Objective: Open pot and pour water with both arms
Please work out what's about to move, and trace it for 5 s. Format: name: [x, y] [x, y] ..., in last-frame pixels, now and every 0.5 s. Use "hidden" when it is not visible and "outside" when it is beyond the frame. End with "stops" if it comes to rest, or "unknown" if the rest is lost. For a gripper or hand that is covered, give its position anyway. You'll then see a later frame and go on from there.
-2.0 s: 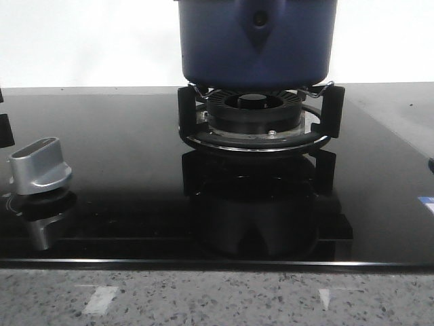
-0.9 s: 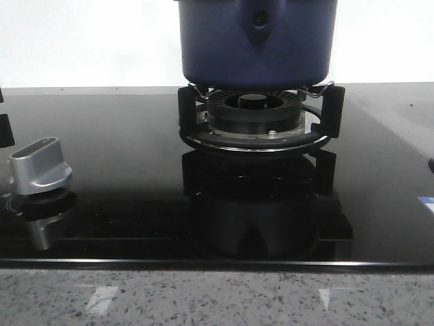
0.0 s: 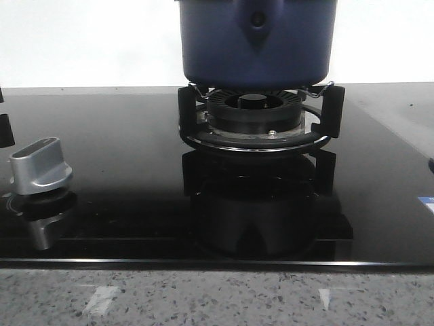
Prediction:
light blue bowl: hidden hidden hidden hidden hidden hidden hidden [433, 50] [422, 11] hidden hidden

